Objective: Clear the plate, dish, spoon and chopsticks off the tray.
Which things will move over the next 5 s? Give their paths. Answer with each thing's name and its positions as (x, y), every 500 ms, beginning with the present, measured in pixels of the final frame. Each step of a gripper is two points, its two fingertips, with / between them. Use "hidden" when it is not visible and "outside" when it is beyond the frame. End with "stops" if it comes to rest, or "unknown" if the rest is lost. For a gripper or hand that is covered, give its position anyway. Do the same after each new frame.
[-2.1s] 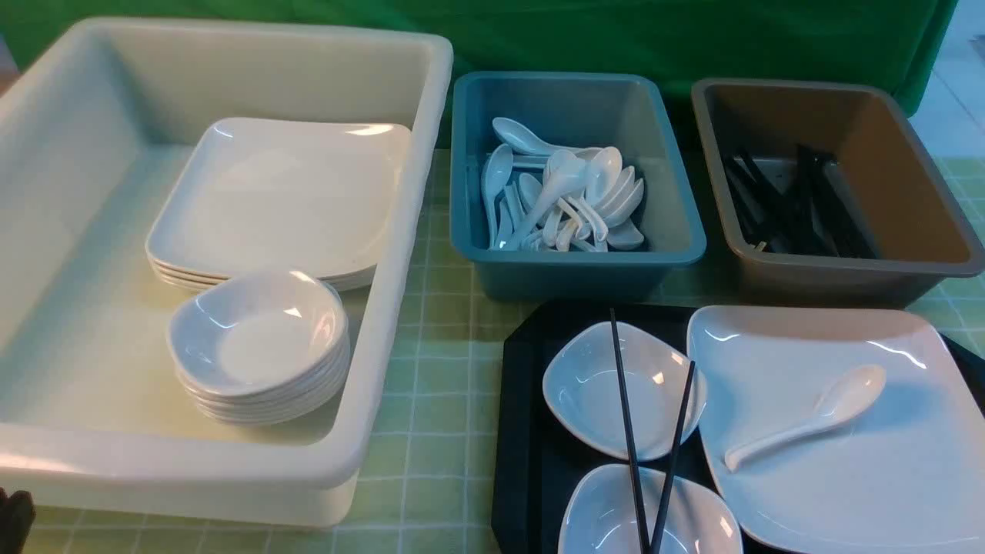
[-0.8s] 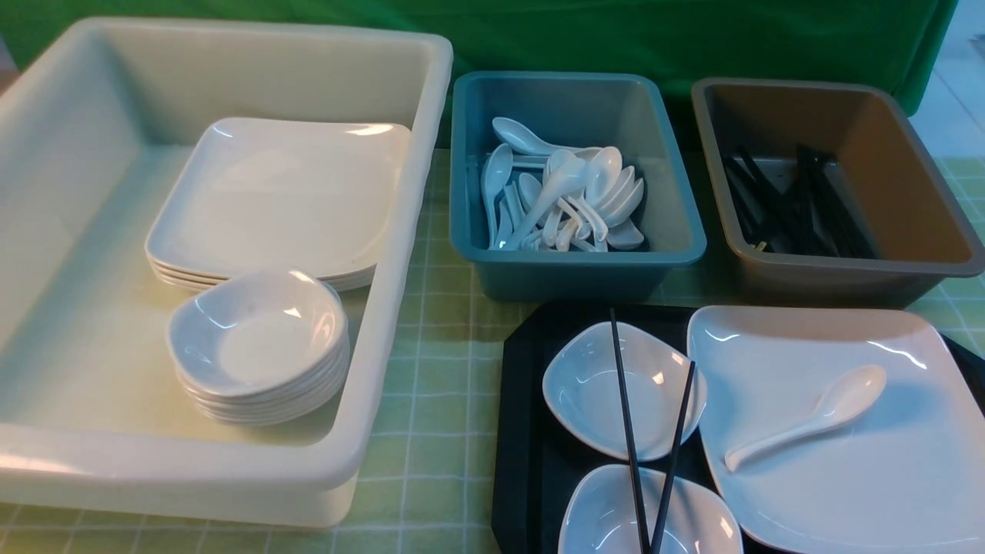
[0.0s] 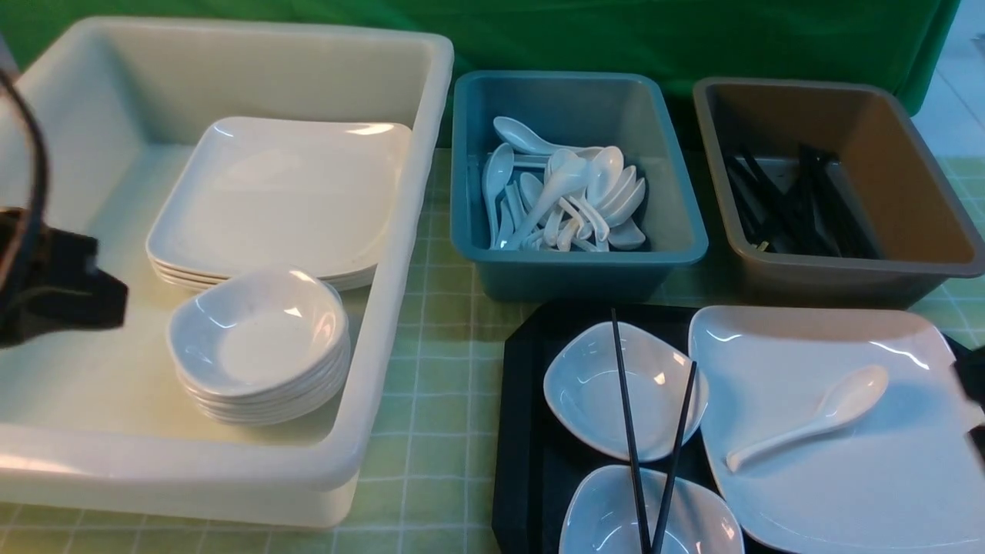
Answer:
white soup spoon: (817, 415) (817, 415) (817, 415) (821, 434) (796, 291) (719, 192) (621, 199) (582, 202) stops
black chopstick: (630, 437) (630, 437) (630, 437) (628, 437) (626, 437) (626, 437) (626, 437) (626, 437) hidden (706, 448) (749, 395)
black chopstick: (671, 466) (671, 466) (671, 466) (671, 466) (671, 466) (671, 466) (671, 466) (671, 466) hidden (703, 479) (738, 426)
robot's left gripper: (102, 296)/(103, 296) (445, 434)/(445, 434) (665, 379)/(665, 379) (650, 378)/(651, 378) (609, 287)/(609, 287) (508, 165)/(508, 165) (499, 205)/(499, 205) (590, 424)/(590, 424) (623, 527)/outside (641, 552)/outside (667, 523)/(672, 526)
robot's right gripper: outside (865, 428)/(865, 427) (778, 459)/(786, 417) (764, 464)/(765, 433) (771, 341)/(772, 336) (611, 94)/(615, 90) (615, 118)/(660, 97) (849, 260)/(852, 259) (917, 277)/(921, 275) (917, 272)/(925, 269) (915, 273)/(926, 268)

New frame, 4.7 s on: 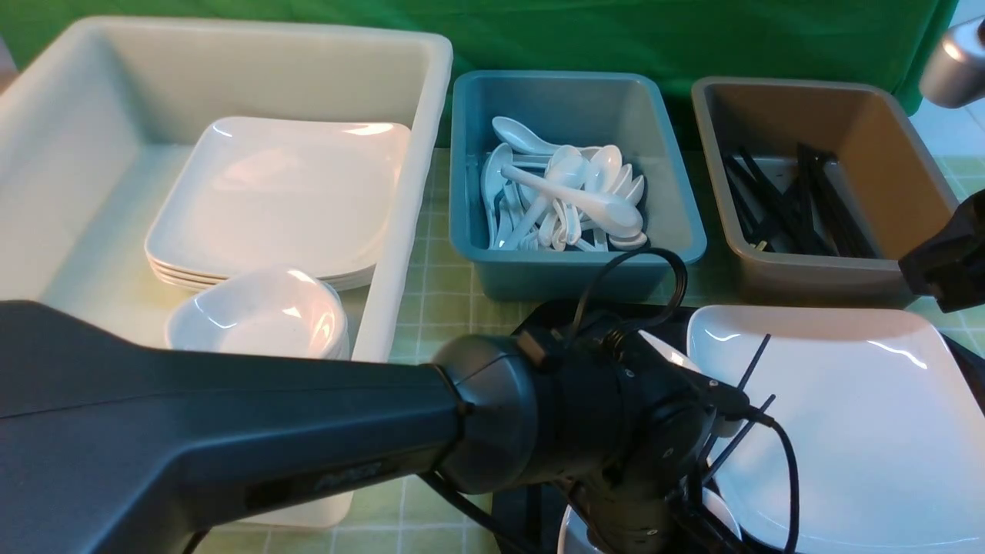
black chopstick: (706, 448) (777, 360) (845, 128) (835, 119) (822, 143) (808, 174) (797, 200) stops
black chopstick: (703, 479) (762, 391) (865, 131) (847, 113) (835, 139) (824, 175) (816, 205) stops
small white dish: (650, 528) (650, 528) (650, 528) (650, 528) (650, 528) (650, 528) (650, 528) (650, 528) (650, 531) (565, 484) (424, 404)
robot's left gripper: outside (722, 444)/(727, 447) (820, 204)/(825, 206) (826, 158)/(831, 159) (824, 160)/(829, 162) (811, 165)/(825, 171) (760, 182)/(788, 198) (649, 284)/(650, 284) (597, 457)/(615, 469) (574, 493)/(606, 517) (511, 288)/(515, 289)
robot's right gripper: (917, 272)/(925, 268) (927, 260)/(938, 255) outside outside outside outside outside outside (983, 338)/outside (983, 335)/outside (907, 268)/(910, 264)

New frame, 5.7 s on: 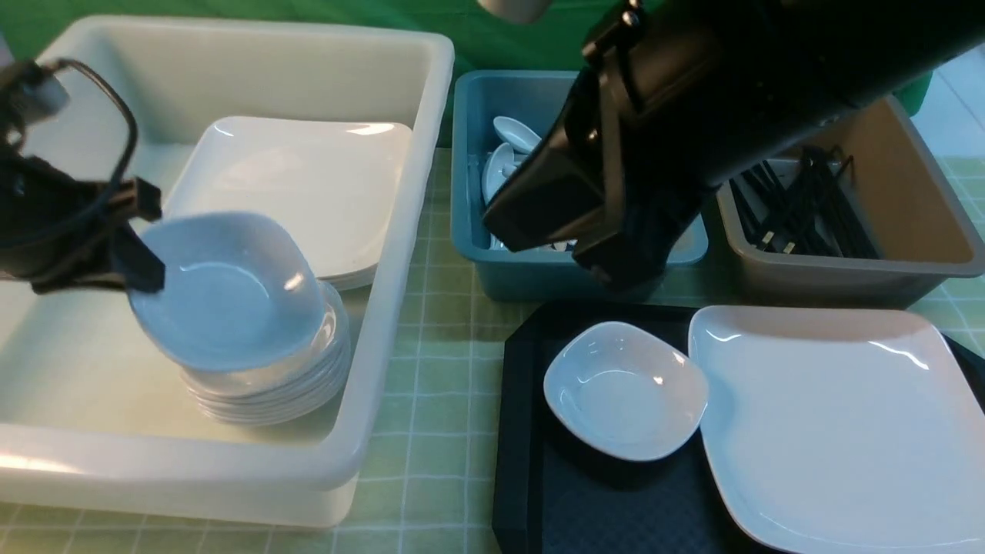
small white dish: (226, 291) (240, 306) (253, 320) (256, 323) (256, 323) (256, 323) (256, 323) (256, 323) (256, 323) (256, 323) hidden
small white dish: (625, 391) (625, 391) (625, 391) (626, 393) (630, 401) (492, 185) (329, 229) (236, 311) (253, 317) stops
robot's left gripper: (149, 272)/(155, 271) (46, 207)/(107, 197) (561, 288)/(565, 290) (584, 319)/(631, 349) (582, 361)/(597, 370) (484, 129)/(488, 130) (138, 238)/(142, 236) (150, 318)/(188, 297) (201, 159)/(213, 155) (659, 377)/(682, 382) (711, 368)/(768, 379)
robot's right gripper: (502, 225)/(503, 223) (641, 204)/(643, 202) outside outside outside (737, 104)/(738, 102) (471, 196)/(472, 195) (456, 163)/(457, 161) (742, 91)/(744, 89) outside outside

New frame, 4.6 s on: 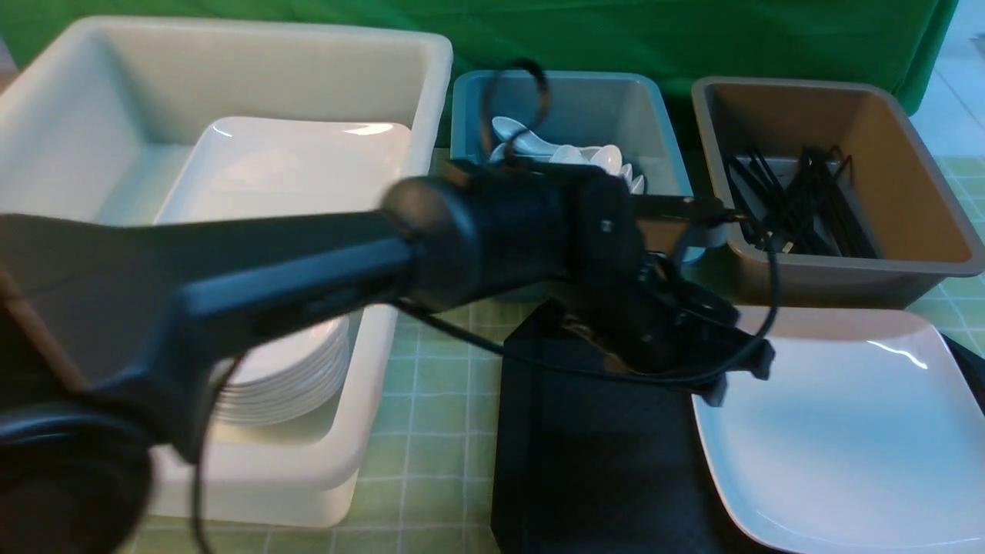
white square plate: (845, 431) (847, 439) (843, 441) (840, 443) (795, 420) (749, 397) (529, 234) (309, 71) (262, 75) (259, 122) (283, 151)
robot's left gripper: (683, 380)/(721, 388) (712, 364)/(768, 375) (706, 325)/(758, 337) (721, 333)/(757, 341) (732, 309)/(740, 311) (725, 219)/(728, 221) (602, 15)/(605, 16) outside (30, 43)/(32, 40) (117, 116)/(119, 113) (158, 172)/(162, 166)

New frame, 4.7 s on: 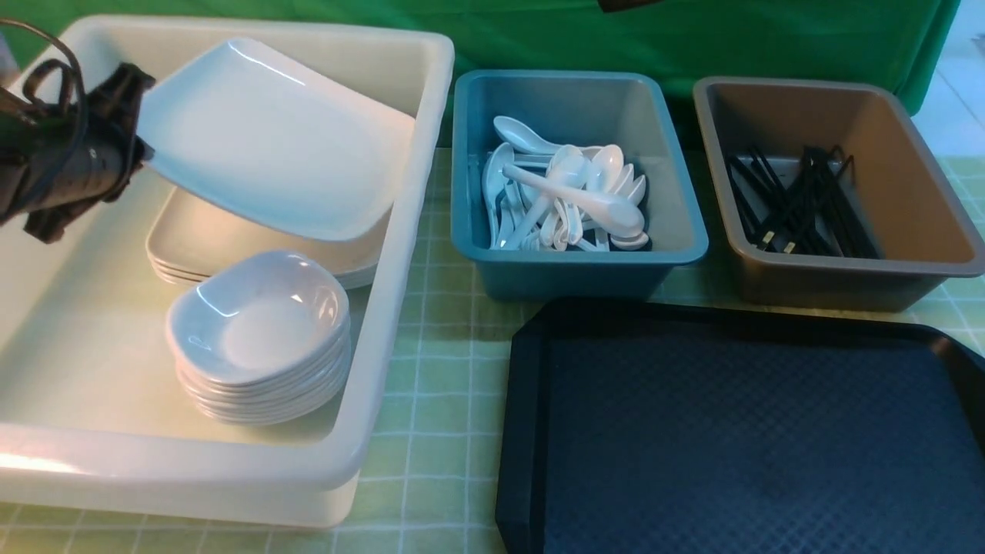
white square plate: (276, 140) (288, 158) (277, 188) stops
robot's left gripper: (140, 145)/(142, 142) (161, 195)/(180, 171) (108, 189)/(157, 151) (151, 165)/(154, 164) outside (5, 263)/(5, 264) outside outside outside (16, 511)/(18, 511) (15, 510)/(18, 510)

